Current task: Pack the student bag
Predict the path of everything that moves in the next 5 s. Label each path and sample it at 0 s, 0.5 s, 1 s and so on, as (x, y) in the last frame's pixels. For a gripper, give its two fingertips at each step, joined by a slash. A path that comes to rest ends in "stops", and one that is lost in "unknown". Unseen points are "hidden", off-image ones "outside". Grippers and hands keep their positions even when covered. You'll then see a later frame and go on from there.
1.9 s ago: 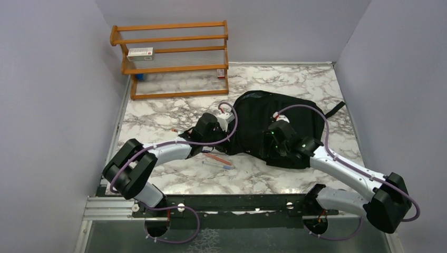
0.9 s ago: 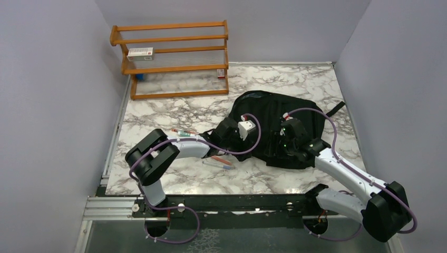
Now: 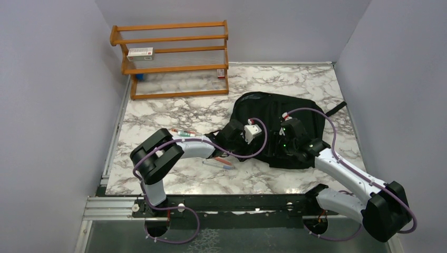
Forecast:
robot's left gripper: (246, 150)/(252, 157) (247, 154)/(248, 156) (245, 154)/(245, 154) (246, 149)/(246, 149) (244, 147)/(244, 147) (241, 142)/(241, 142) (242, 142)/(242, 142) (242, 133)/(242, 133) (234, 117)/(234, 117) (233, 113)/(233, 113) (231, 116)/(231, 116)
robot's right gripper: (264, 151)/(275, 152) (264, 152)/(275, 153) (263, 152)/(273, 152) (258, 146)/(268, 143) (260, 134)/(268, 129) (254, 148)/(260, 137) (246, 148)/(250, 137) (247, 142)/(248, 141) (248, 144)/(249, 143) (250, 148)/(251, 146) (246, 144)/(251, 134)

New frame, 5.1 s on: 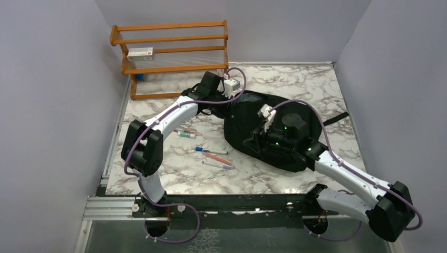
robot's left gripper: (231, 117)/(231, 117) (235, 121)/(235, 121) (234, 121)/(234, 121) (235, 126)/(235, 126) (237, 123)/(237, 123) (235, 123)/(235, 123) (240, 133)/(240, 133) (236, 146)/(236, 146) (229, 151)/(229, 151) (229, 148)/(229, 148) (230, 147)/(230, 147)
robot's right gripper: (243, 142)/(250, 133) (233, 131)/(241, 126) (234, 130)/(235, 130) (243, 143)/(243, 142) (246, 142)/(247, 141) (249, 142)/(249, 142) (247, 145)/(247, 145) (246, 151)/(249, 145) (249, 129)/(258, 127) (235, 121)/(246, 124) (232, 119)/(244, 122)

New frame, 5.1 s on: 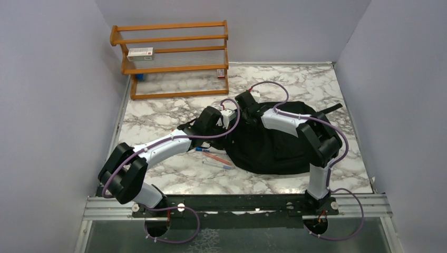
robot's left gripper: (231, 147)/(231, 147) (231, 147)/(231, 147) (231, 147)/(231, 147) (231, 147)/(231, 147) (233, 143)/(233, 143) (237, 135)/(237, 135) (237, 138)/(237, 138) (242, 148)/(242, 148) (235, 137)/(235, 137) (231, 129)/(231, 129) (230, 125)/(230, 125)
robot's right gripper: (237, 121)/(241, 122) (243, 114)/(244, 114) (246, 111)/(247, 111) (251, 104)/(258, 104) (250, 134)/(259, 130) (238, 151)/(244, 143) (241, 147)/(242, 146) stops

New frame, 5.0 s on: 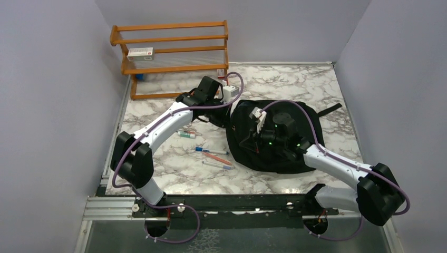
black backpack: (275, 136) (275, 136) (275, 137) (273, 138) (270, 139) (270, 138) (276, 134) (281, 126) (282, 120) stops
robot's left gripper: (230, 126)/(230, 126) (230, 123)/(230, 123) (233, 107)/(233, 107) (235, 101)/(235, 101) (237, 101)/(237, 101) (234, 101)/(234, 101) (232, 105)/(232, 105) (244, 130)/(244, 130) (247, 124)/(247, 124) (245, 121)/(245, 121) (247, 119)/(247, 119)
robot's right gripper: (240, 145)/(240, 144) (240, 145)/(241, 144) (240, 147)/(240, 146) (238, 154)/(238, 154) (236, 157)/(237, 154) (252, 148)/(260, 147) (266, 145)/(274, 149) (287, 115)/(295, 118) (269, 119)/(277, 118) (253, 133)/(261, 127) (249, 135)/(252, 132)

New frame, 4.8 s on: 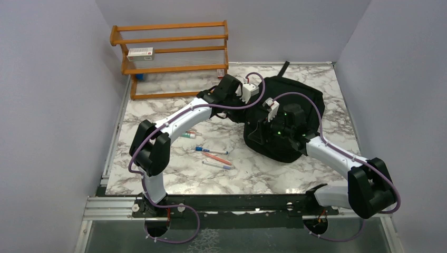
robot's left gripper: (245, 120)/(245, 120) (245, 114)/(245, 114) (243, 101)/(243, 101) (245, 99)/(245, 99) (242, 93)/(246, 95) (233, 84)/(240, 87) (245, 110)/(252, 113) (253, 135)/(259, 138) (249, 149)/(254, 152) stops
robot's right gripper: (248, 136)/(255, 130) (251, 133)/(251, 132) (251, 134)/(251, 134) (250, 138)/(250, 137) (250, 142)/(252, 139) (264, 126)/(272, 125) (282, 119)/(292, 122) (287, 120)/(298, 124) (281, 120)/(291, 123) (260, 110)/(270, 111) (254, 106)/(261, 106)

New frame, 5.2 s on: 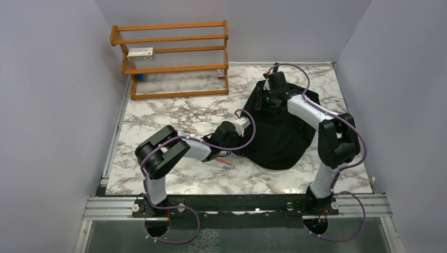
robot's left gripper: (250, 149)/(255, 152) (250, 149)/(255, 152) (250, 149)/(254, 152) (250, 150)/(254, 152) (250, 150)/(254, 153) (250, 150)/(254, 153) (250, 150)/(254, 153) (250, 150)/(254, 153) (250, 150)/(255, 152) (247, 134)/(257, 137) (233, 147)/(249, 146)
robot's right gripper: (255, 108)/(260, 108) (257, 105)/(260, 105) (274, 106)/(277, 106) (275, 121)/(276, 121) (273, 127)/(275, 127) (273, 119)/(280, 120) (274, 112)/(283, 113) (280, 104)/(290, 105) (285, 99)/(296, 100) (285, 107)/(297, 108) (284, 112)/(296, 113)

